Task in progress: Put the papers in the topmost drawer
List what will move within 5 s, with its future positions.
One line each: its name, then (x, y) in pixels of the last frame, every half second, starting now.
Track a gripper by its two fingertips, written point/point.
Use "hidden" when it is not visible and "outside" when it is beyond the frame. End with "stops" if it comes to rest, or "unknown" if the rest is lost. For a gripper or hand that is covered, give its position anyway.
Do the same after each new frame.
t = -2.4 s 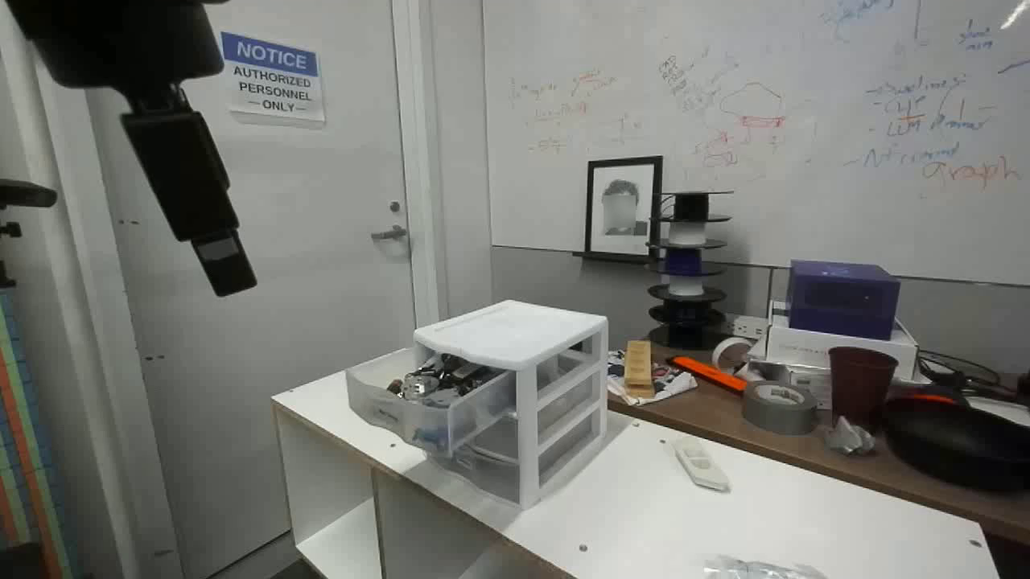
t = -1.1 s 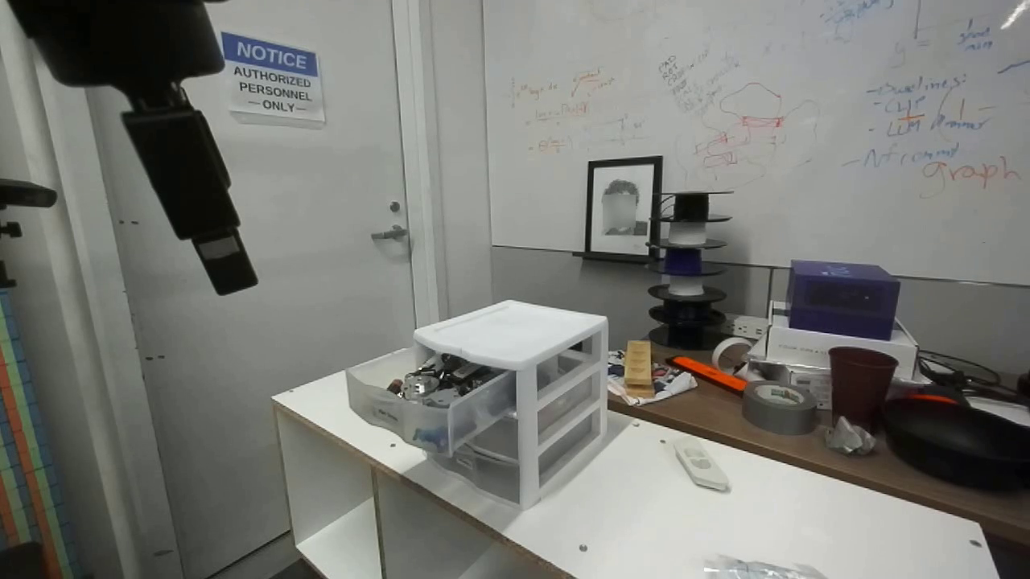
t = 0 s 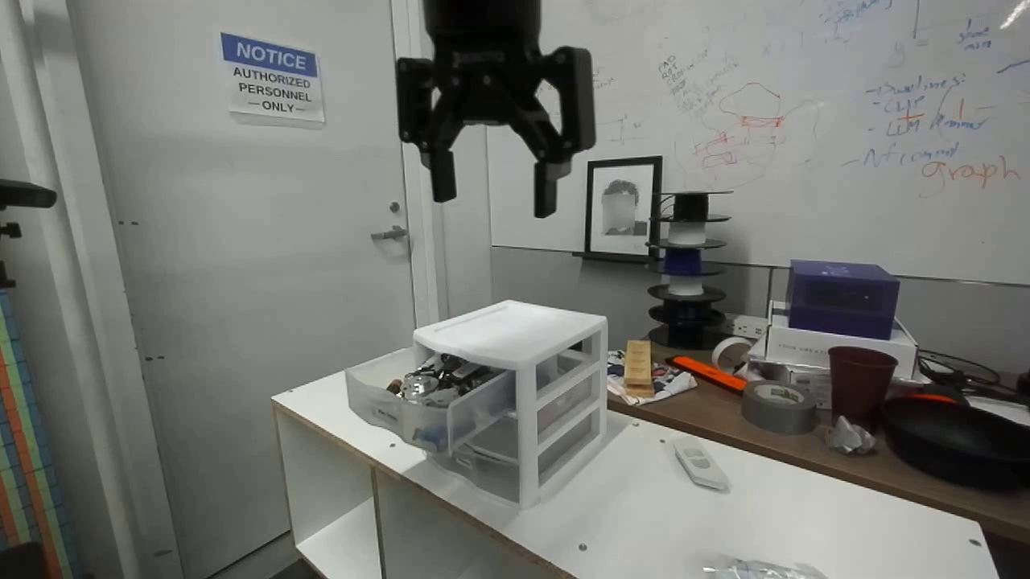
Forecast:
small white remote-like object: (700, 465) (700, 465) (700, 465) (700, 465) (700, 465) (700, 465) (704, 468) (703, 466) (692, 404) (604, 328) (446, 347)
gripper: (546, 216)/(451, 204) (662, 279)/(554, 269) (803, 348)/(705, 356) (806, 415)/(726, 425) (756, 442)/(686, 449) (725, 464)/(660, 471) (714, 474)/(678, 480) (719, 490)/(690, 494) (706, 415)/(675, 420) (628, 340)/(592, 344) (463, 363)/(424, 365)

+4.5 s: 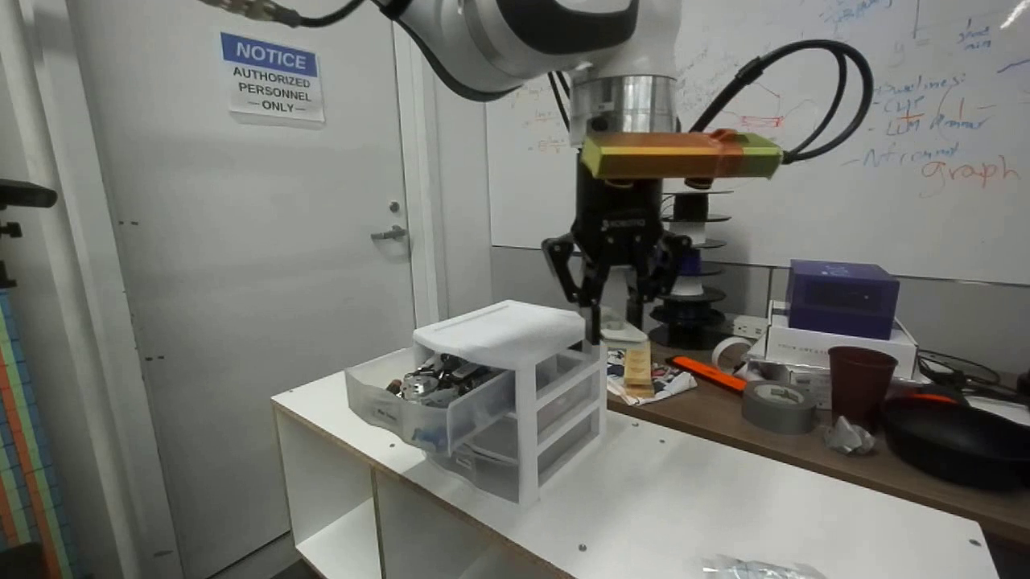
small white remote-like object: (615, 326) (456, 346) (388, 362) (399, 352) (417, 352) (417, 391) stops
gripper: (636, 342)/(601, 346) (474, 359)/(435, 361) (403, 374)/(368, 381) (414, 361)/(380, 369) (435, 364)/(400, 373) (453, 355)/(378, 376) (479, 313)/(391, 326) (605, 281)/(509, 281) (731, 427)/(623, 390) (751, 514)/(658, 444) outside/(706, 492)

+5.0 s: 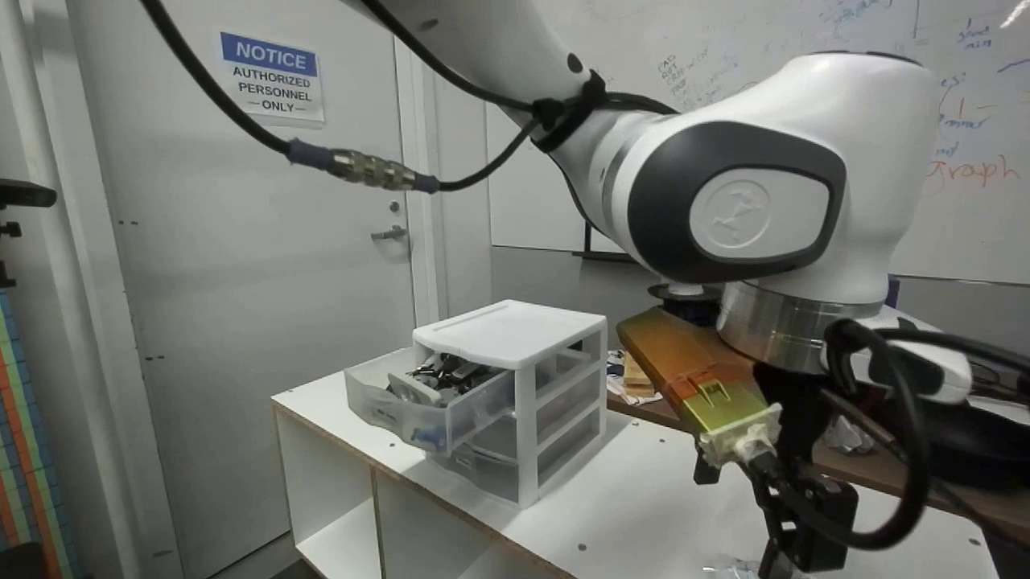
crumpled clear plastic wrapper: (763, 574) (763, 574) (763, 571) (738, 497) (697, 376) (573, 303) (440, 340) (409, 372) (429, 378) (437, 381) (431, 386)
gripper: outside/(706, 492) outside/(759, 529) outside/(788, 570) (768, 571)/(769, 562) (740, 408)/(737, 401) (590, 288)/(586, 284) (445, 342)/(441, 339) (409, 387)/(403, 383) (458, 359)/(451, 357) (440, 368)/(431, 367) (445, 376)/(418, 376)

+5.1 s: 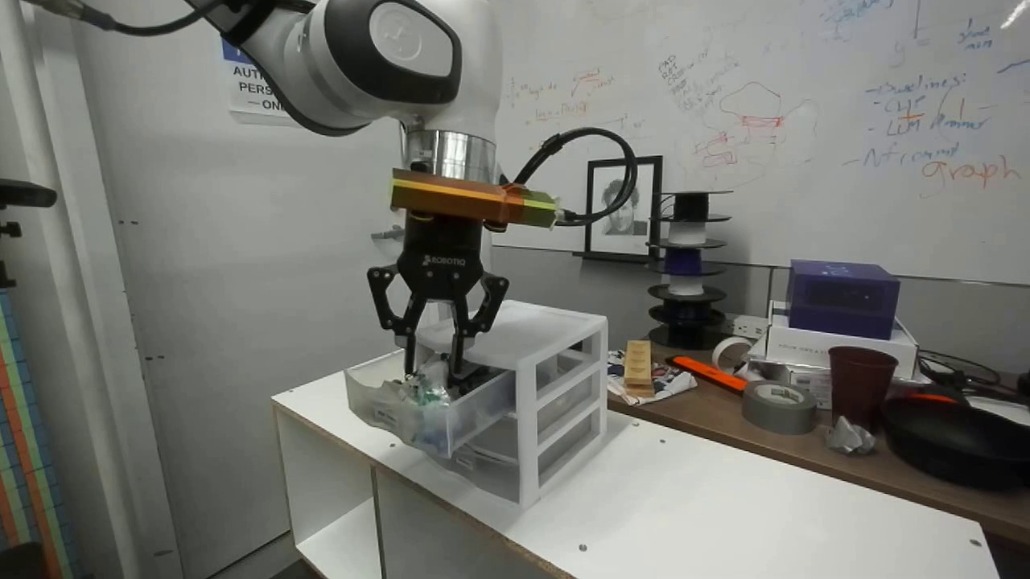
crumpled clear plastic wrapper: (430, 388) (429, 388) (429, 388) (428, 388) (428, 388) (428, 388) (446, 381) (459, 376) hidden hidden hidden
translucent plastic drawer: (439, 396) (439, 396) (439, 396) (439, 396) (439, 396) (439, 396) (464, 385) (487, 375) (504, 367) stops
gripper: (453, 373)/(412, 374) (467, 336)/(381, 335) (413, 310)/(326, 300) (329, 372)/(246, 350) (341, 442)/(263, 418) (369, 472)/(339, 458) (375, 414)/(370, 412) (426, 406)/(419, 403) (473, 399)/(466, 397) (492, 410)/(458, 406) (450, 341)/(373, 329)

